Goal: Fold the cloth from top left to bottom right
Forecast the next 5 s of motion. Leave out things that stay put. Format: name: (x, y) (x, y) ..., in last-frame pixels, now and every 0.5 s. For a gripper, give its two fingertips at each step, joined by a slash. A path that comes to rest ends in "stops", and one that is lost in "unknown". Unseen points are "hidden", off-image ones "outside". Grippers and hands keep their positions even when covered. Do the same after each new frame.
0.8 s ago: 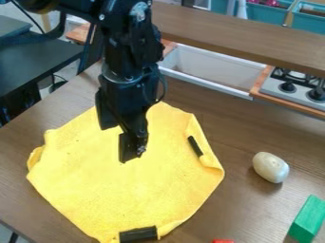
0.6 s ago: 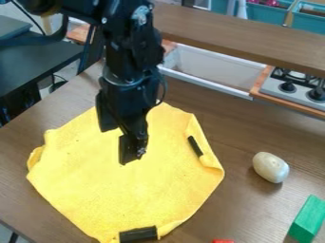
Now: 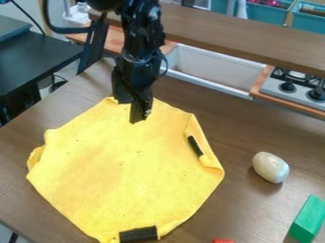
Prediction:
yellow cloth: (125, 165) (125, 165) (125, 165) (125, 165) (125, 165) (126, 164) (126, 160) (126, 159) (127, 165) (128, 173) (128, 177)
black robot gripper: (122, 101)/(136, 121) (130, 81)/(141, 102) (128, 84)/(138, 101) (125, 88)/(134, 100) (126, 92)/(132, 102) (127, 96)/(132, 102) (125, 92)/(128, 95) (123, 92)/(125, 95) (132, 117)/(136, 122) (134, 149)/(136, 154) (136, 179)/(138, 184)

